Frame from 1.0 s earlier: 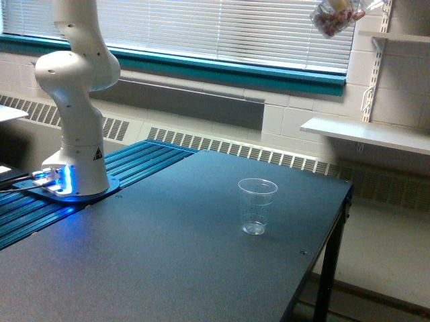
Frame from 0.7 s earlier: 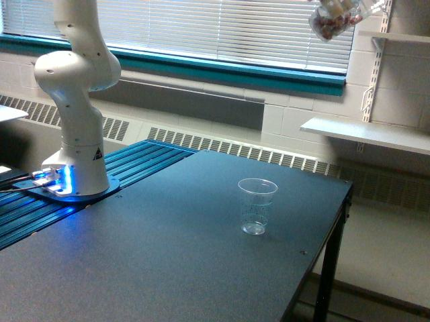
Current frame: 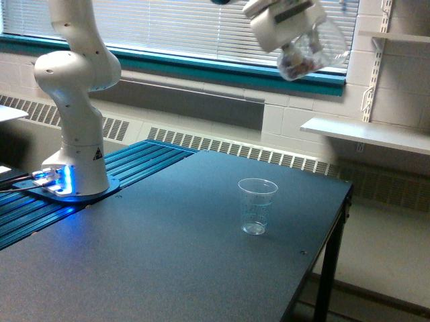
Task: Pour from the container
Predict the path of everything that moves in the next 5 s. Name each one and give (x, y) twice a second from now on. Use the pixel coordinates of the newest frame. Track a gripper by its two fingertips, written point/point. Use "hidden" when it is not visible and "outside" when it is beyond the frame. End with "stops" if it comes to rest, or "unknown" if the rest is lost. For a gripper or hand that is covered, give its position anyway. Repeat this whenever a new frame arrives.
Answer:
clear plastic cup: (313, 51) (286, 89) (271, 113) (263, 128) (262, 132) (261, 134) (253, 139) (245, 143) (240, 148) (239, 151) (239, 154)
red and white wrapped candies: (299, 67) (275, 100) (262, 119) (255, 130) (254, 134) (254, 140) (251, 158) (247, 177) (247, 193) (250, 204) (253, 216)
gripper: (307, 59)/(309, 58) (281, 95)/(284, 94) (265, 117)/(268, 116) (256, 133)/(259, 131) (255, 132)/(257, 131) (254, 134)/(257, 133) (247, 138)/(249, 137) (236, 143)/(239, 142) (231, 148)/(233, 147) (231, 152)/(234, 151) (231, 153)/(234, 152)

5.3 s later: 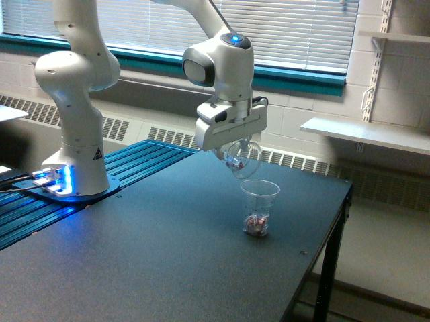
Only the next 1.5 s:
clear plastic cup: (239, 156) (243, 158) (255, 150) (254, 150)
gripper: (231, 155)/(233, 154) (233, 157)/(235, 156) (245, 148)/(247, 147) (244, 147)/(246, 146)

